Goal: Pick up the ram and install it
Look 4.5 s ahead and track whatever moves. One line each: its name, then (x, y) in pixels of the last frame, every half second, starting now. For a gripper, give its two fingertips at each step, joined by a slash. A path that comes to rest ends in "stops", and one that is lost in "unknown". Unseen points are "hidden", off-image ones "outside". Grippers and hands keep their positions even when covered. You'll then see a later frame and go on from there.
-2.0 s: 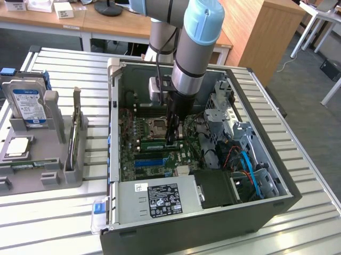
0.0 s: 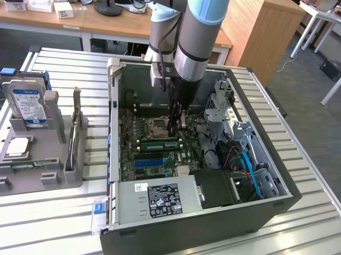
black robot gripper: (172, 137)/(171, 131) (172, 136)/(171, 130) (172, 135)/(171, 129) (172, 134)/(171, 128) (172, 133)/(172, 128) (172, 133)/(172, 128) (173, 133)/(173, 128) (176, 133)/(176, 129) (180, 132)/(180, 130) (182, 132)/(182, 130)

